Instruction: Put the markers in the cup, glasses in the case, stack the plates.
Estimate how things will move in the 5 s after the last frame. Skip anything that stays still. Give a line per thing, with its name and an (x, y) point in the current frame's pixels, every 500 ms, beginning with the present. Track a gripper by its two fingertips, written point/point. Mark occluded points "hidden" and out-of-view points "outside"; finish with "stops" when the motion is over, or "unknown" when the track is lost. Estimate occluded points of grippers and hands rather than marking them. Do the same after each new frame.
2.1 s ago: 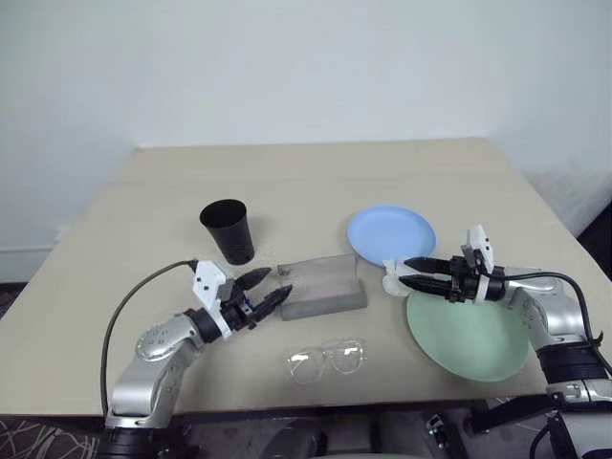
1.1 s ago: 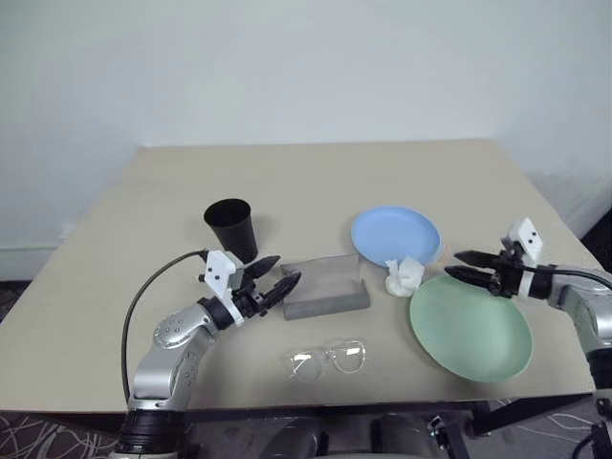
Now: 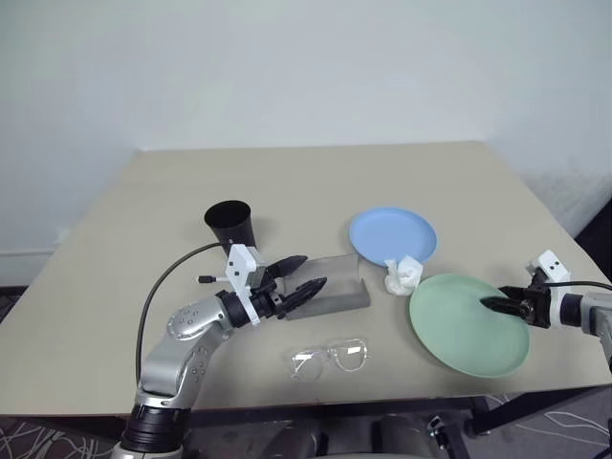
green plate: (469, 325) (467, 324) (455, 328) (430, 307) (403, 267) (382, 234) stops
crumpled white tissue: (403, 275) (401, 275) (390, 282) (382, 288) (379, 288) (377, 289) (377, 289) (377, 289) (377, 285) (377, 272) (373, 230)
black-capped marker: (227, 278) (224, 279) (223, 280) (220, 281) (216, 282) (212, 283) stops
right gripper: (497, 289)/(480, 300) (492, 288)/(481, 293) (476, 284)/(466, 288) (456, 262)/(445, 267) (441, 228)/(428, 233) (425, 209)/(413, 218) (408, 251)/(404, 277) (386, 268)/(382, 297) (386, 266)/(383, 284) (388, 253)/(385, 259) (393, 214)/(387, 223)

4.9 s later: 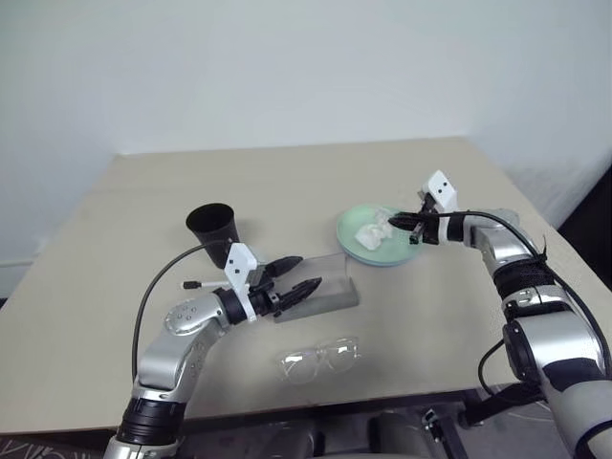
clear glasses: (319, 360) (316, 359) (316, 359) (316, 359) (316, 359) (314, 356) (319, 345) (319, 299) (308, 263) (311, 279) (310, 290)
left gripper: (303, 258)/(322, 278) (302, 259)/(320, 281) (318, 294)/(326, 323) (321, 319)/(319, 349) (321, 333)/(318, 354) (320, 343)/(318, 351) (323, 333)/(322, 337) (318, 289)/(317, 294) (308, 256)/(309, 261) (316, 270)/(316, 275) (314, 278)/(314, 284)
right gripper: (392, 216)/(388, 221) (395, 208)/(381, 229) (372, 257)/(373, 287) (361, 264)/(359, 293) (364, 267)/(359, 295) (365, 266)/(359, 295) (366, 263)/(359, 291) (370, 259)/(362, 286) (374, 254)/(366, 281) stops

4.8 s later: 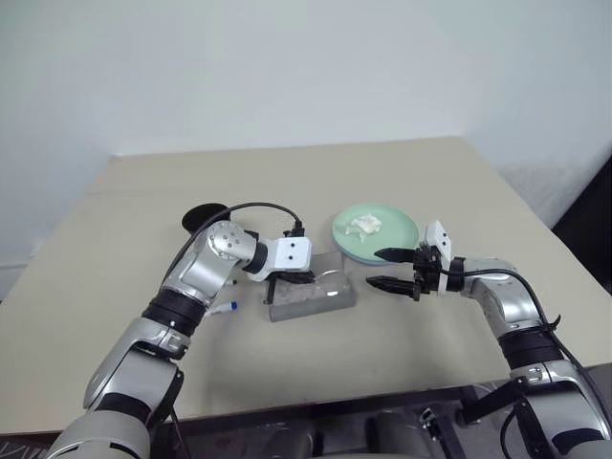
gray glasses case: (311, 287) (311, 288) (311, 289) (311, 289) (310, 293) (309, 300) (309, 304) stops
blue-capped marker: (199, 314) (199, 314) (199, 314) (199, 314) (199, 314) (199, 314) (199, 314) (199, 315) (200, 316) (196, 260) (192, 204)
left gripper: (315, 275)/(315, 281) (313, 282)/(313, 288) (319, 259)/(320, 273) (310, 237)/(312, 250) (293, 247)/(294, 255) (279, 268)/(279, 277) (249, 289)/(249, 298) (228, 298)/(226, 313) (212, 307)/(208, 323) (203, 252)/(205, 264) (195, 197)/(201, 205)
right gripper: (373, 252)/(365, 279) (372, 252)/(364, 279) (371, 254)/(363, 281) (372, 246)/(364, 275) (372, 240)/(364, 270) (371, 240)/(362, 271) (369, 242)/(361, 272) (366, 243)/(358, 272) (363, 243)/(356, 273) stops

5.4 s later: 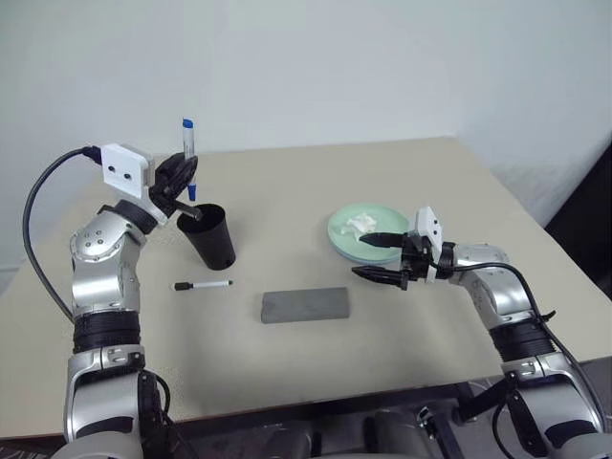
blue-capped marker: (189, 160) (200, 191) (202, 211) (203, 228) (203, 235) stops
black-capped marker: (203, 285) (203, 285) (201, 286) (199, 287) (198, 287) (198, 287) (198, 287) (197, 291) (196, 298) stops
left gripper: (187, 153)/(198, 158) (196, 182)/(207, 185) (200, 192)/(211, 208) (203, 198)/(215, 230) (213, 235)/(221, 272) (214, 262)/(216, 295) (209, 277)/(206, 310) (203, 284)/(200, 311) (201, 288)/(198, 309) (202, 287)/(200, 305) (204, 285)/(201, 305)
right gripper: (359, 238)/(351, 269) (358, 227)/(351, 259) (359, 223)/(351, 256) (359, 222)/(351, 254) (359, 219)/(350, 250) stops

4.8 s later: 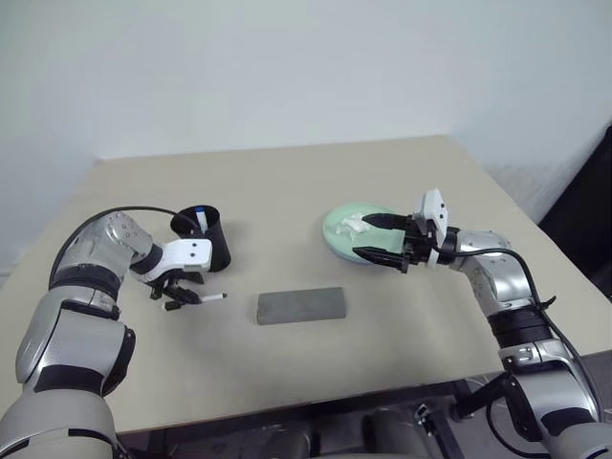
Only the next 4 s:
black-capped marker: (195, 301) (195, 301) (196, 300) (208, 291) (228, 172) (190, 152) (181, 181) (183, 197) hidden
left gripper: (204, 283)/(202, 302) (204, 289)/(201, 309) (205, 292)/(202, 308) (214, 284)/(212, 294) (227, 165)/(234, 172) (185, 146)/(195, 149) (176, 175)/(186, 175) (179, 190)/(198, 192) (180, 184)/(222, 191)
right gripper: (361, 218)/(352, 249) (360, 219)/(351, 249) (358, 221)/(349, 251) (355, 229)/(349, 261) stops

